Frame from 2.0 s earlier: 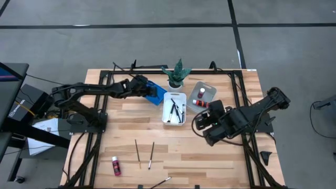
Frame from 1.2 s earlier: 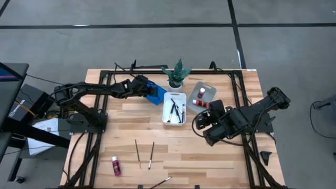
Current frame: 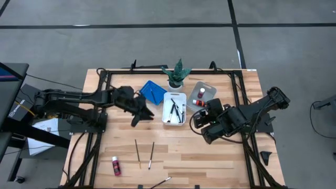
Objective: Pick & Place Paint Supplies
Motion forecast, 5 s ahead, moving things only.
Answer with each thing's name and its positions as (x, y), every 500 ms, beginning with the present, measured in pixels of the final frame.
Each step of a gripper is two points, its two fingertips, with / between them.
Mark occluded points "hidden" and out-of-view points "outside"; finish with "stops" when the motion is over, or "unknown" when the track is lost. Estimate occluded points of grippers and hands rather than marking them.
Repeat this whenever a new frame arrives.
robot's left gripper: (154, 115)/(154, 118) (145, 136)/(145, 139) (142, 149)/(144, 150) (145, 166)/(147, 166) (147, 167)/(149, 167) (147, 168)/(149, 167) (148, 170)/(150, 170) (146, 170)/(149, 170) (147, 170)/(150, 170) (150, 174)/(153, 175) (151, 169)/(153, 169)
robot's right gripper: (200, 111)/(206, 109) (199, 112)/(205, 110) (199, 118)/(204, 114) (198, 127)/(202, 121) (201, 133)/(204, 126) (202, 135)/(205, 128) stops

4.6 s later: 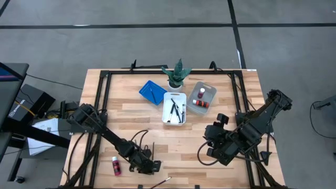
black paintbrush with white tip: (152, 155) (153, 156) (153, 156) (154, 156) (155, 155) (157, 142) (158, 121) (151, 101) (152, 91) stops
robot's left gripper: (151, 173)/(153, 173) (151, 169)/(153, 169) (151, 166)/(154, 166) (150, 168)/(152, 168) (153, 167)/(153, 167) (157, 156)/(157, 156) (160, 131)/(160, 131) (154, 108)/(154, 108) (157, 101)/(157, 101) (158, 99)/(158, 99) (155, 101)/(155, 101)
robot's right gripper: (204, 136)/(206, 129) (204, 136)/(206, 129) (204, 136)/(206, 129) (204, 136)/(206, 129) (203, 135)/(206, 128) (204, 133)/(206, 126) (202, 129)/(205, 122) (199, 121)/(203, 115) (194, 115)/(199, 111) stops

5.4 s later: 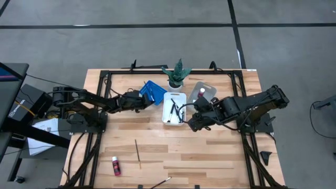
robot's left gripper: (154, 102)/(154, 102) (153, 101)/(153, 101) (155, 102)/(155, 102) (155, 103)/(155, 103) (155, 103)/(155, 103) (155, 101)/(155, 101) (155, 100)/(156, 100) (157, 99)/(158, 98) (161, 120)/(161, 120) (149, 157)/(149, 158) (150, 162)/(151, 162)

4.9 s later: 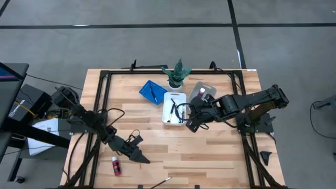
robot's left gripper: (150, 163)/(150, 163) (147, 165)/(148, 165) (143, 166)/(145, 166) (148, 178)/(148, 178) (139, 168)/(139, 168) (138, 167)/(140, 167) (137, 168)/(139, 169) (139, 170)/(141, 170) (140, 168)/(142, 168) (141, 169)/(141, 169) (141, 167)/(141, 167)
robot's right gripper: (189, 114)/(193, 109) (187, 114)/(191, 108) (188, 116)/(191, 110) (189, 123)/(192, 117) (192, 131)/(194, 124) (195, 134)/(197, 127) (196, 135)/(197, 127) (196, 135)/(198, 127) (197, 136)/(198, 128) (197, 137)/(199, 130) (198, 138)/(199, 131)

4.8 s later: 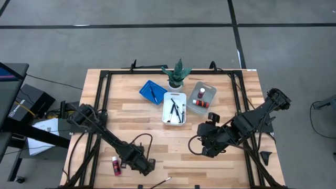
thin paintbrush with gold tip: (138, 154) (141, 151) (143, 145) (141, 127) (143, 115) (147, 107) (150, 100) (150, 92) (148, 87) (149, 89) (150, 90)
robot's left gripper: (141, 169)/(141, 169) (143, 168)/(143, 168) (146, 159)/(146, 159) (139, 135)/(139, 135) (145, 116)/(145, 116) (150, 107)/(150, 107) (153, 100)/(153, 100) (151, 90)/(151, 90) (147, 82)/(147, 82) (151, 85)/(151, 85) (151, 87)/(151, 87)
robot's right gripper: (198, 138)/(199, 131) (198, 138)/(200, 130) (197, 133)/(200, 126) (191, 124)/(195, 118) (189, 117)/(194, 112) (187, 112)/(192, 109) (187, 111)/(192, 107) stops

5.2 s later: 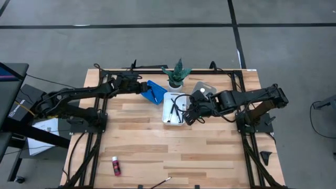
robot's left gripper: (151, 87)/(151, 87) (150, 89)/(150, 89) (151, 91)/(152, 91) (152, 93)/(154, 93) (155, 100)/(156, 100) (156, 111)/(158, 112) (156, 129)/(157, 131) (156, 141)/(155, 144) (154, 148)/(153, 150) (171, 170)/(171, 173) (171, 180)/(173, 183)
robot's right gripper: (188, 110)/(192, 106) (188, 110)/(192, 106) (188, 110)/(192, 106) (188, 112)/(192, 108) (188, 113)/(192, 109) (188, 115)/(192, 111) (189, 121)/(193, 116) (190, 125)/(194, 120) (195, 131)/(197, 124) (197, 134)/(199, 127) (198, 137)/(199, 129)

